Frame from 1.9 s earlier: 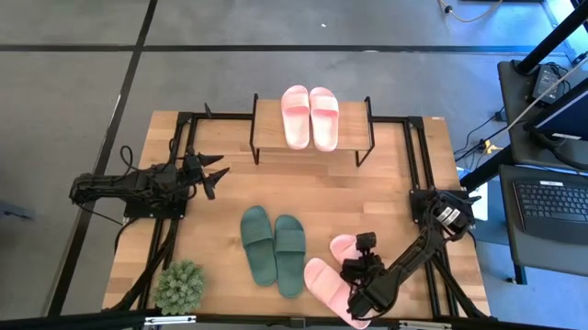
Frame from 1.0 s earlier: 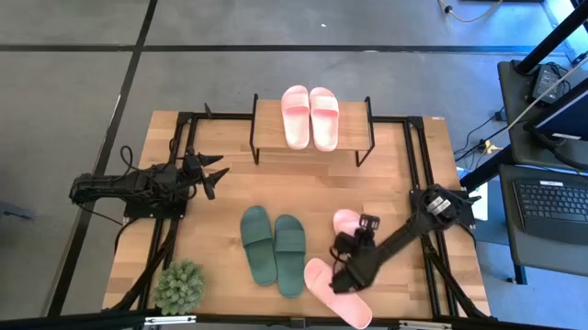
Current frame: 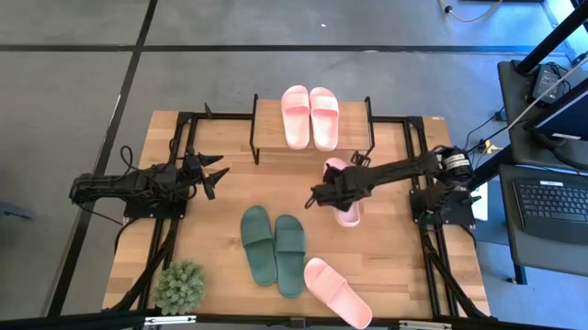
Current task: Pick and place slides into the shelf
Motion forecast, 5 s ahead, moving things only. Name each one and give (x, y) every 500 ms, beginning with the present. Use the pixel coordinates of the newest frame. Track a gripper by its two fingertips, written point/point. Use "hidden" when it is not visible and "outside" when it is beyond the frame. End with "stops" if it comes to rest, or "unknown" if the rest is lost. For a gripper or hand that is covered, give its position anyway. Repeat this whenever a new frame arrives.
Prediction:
robot's right gripper: (349, 178)/(349, 177) (350, 174)/(350, 174) (349, 171)/(351, 168) (346, 173)/(351, 167) (346, 175)/(353, 164) (348, 180)/(355, 168) (348, 180)/(356, 168) (344, 179)/(352, 167) (344, 189)/(351, 176) (334, 221)/(338, 206) (328, 240)/(330, 225)

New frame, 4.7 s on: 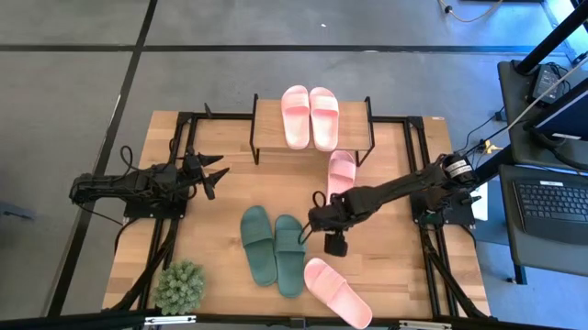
pink slide: (340, 182) (340, 182) (340, 182) (339, 180) (339, 178) (339, 175) (338, 161) (336, 148) stops
robot's right gripper: (328, 239)/(330, 223) (329, 240)/(331, 225) (329, 229)/(332, 214) (335, 231)/(337, 216) (345, 233)/(346, 218) (340, 226)/(342, 211) (337, 211)/(339, 197) (333, 194)/(336, 181) (334, 195)/(337, 182) (333, 213)/(335, 198) (329, 254)/(325, 237)

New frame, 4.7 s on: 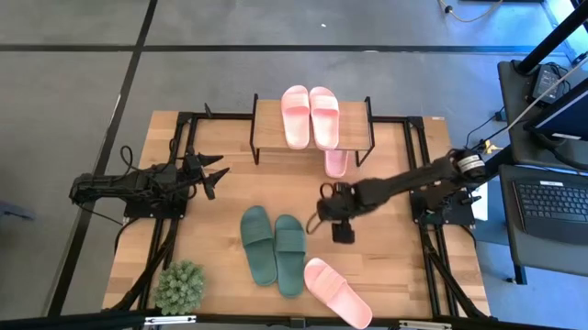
pink slide: (337, 292) (337, 292) (337, 292) (337, 292) (338, 290) (338, 289) (339, 285) (340, 281) (340, 277) (340, 274) (338, 260)
robot's right gripper: (333, 225)/(333, 210) (327, 263)/(323, 245) (336, 293)/(329, 276) (341, 298)/(335, 282) (339, 298)/(333, 281) (339, 298)/(333, 281) (336, 300)/(332, 282) (337, 294)/(331, 277) (335, 282)/(333, 268) (334, 275)/(334, 274) (336, 265)/(336, 265)

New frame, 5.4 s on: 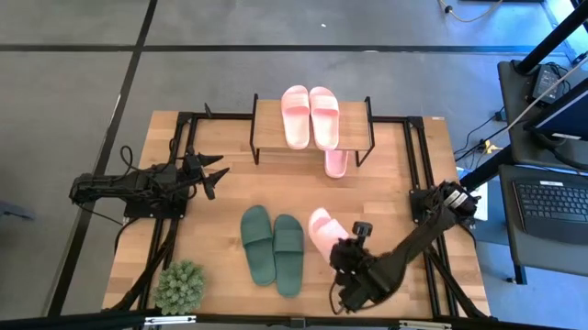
pink slide: (335, 243) (317, 225) (304, 208) (304, 188) (306, 183) (309, 179) (310, 179) (314, 179) stops
robot's right gripper: (339, 240)/(339, 240) (325, 219)/(325, 219) (310, 198)/(310, 198) (311, 175)/(311, 175) (311, 173)/(311, 173) (317, 172)/(317, 172) (318, 170)/(319, 169) (318, 171)/(319, 169) (317, 172)/(319, 169) (315, 176)/(320, 170) (320, 191)/(325, 176)

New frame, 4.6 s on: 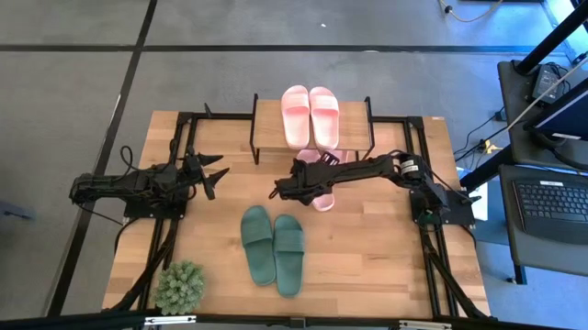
pink slide: (315, 179) (315, 179) (315, 179) (315, 179) (314, 173) (312, 166) (311, 156) (311, 151) stops
robot's right gripper: (315, 177)/(321, 168) (322, 200)/(326, 184) (338, 224)/(336, 208) (328, 219)/(325, 204) (327, 214)/(324, 199) (318, 201)/(318, 186) (313, 185)/(316, 171) (314, 180)/(317, 166) (316, 185)/(319, 171) (310, 199)/(315, 184) (297, 242)/(299, 224)

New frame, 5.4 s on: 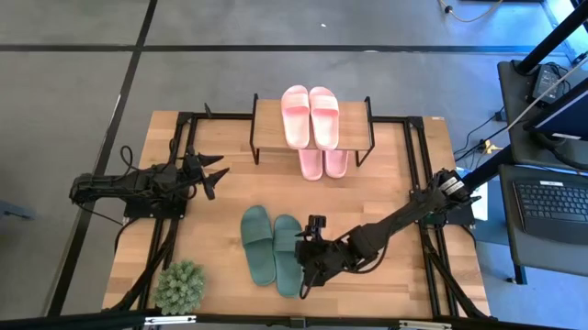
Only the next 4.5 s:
green slide: (288, 255) (288, 255) (288, 255) (289, 252) (290, 248) (291, 245) (295, 231) (293, 211) (287, 200) (286, 192)
robot's right gripper: (294, 255)/(295, 236) (293, 260)/(294, 242) (294, 255)/(295, 238) (293, 250)/(294, 233) (291, 241)/(292, 227) (291, 229)/(291, 228) (294, 212)/(294, 211) (295, 193)/(295, 193) (289, 186)/(289, 185) (287, 176)/(287, 175)

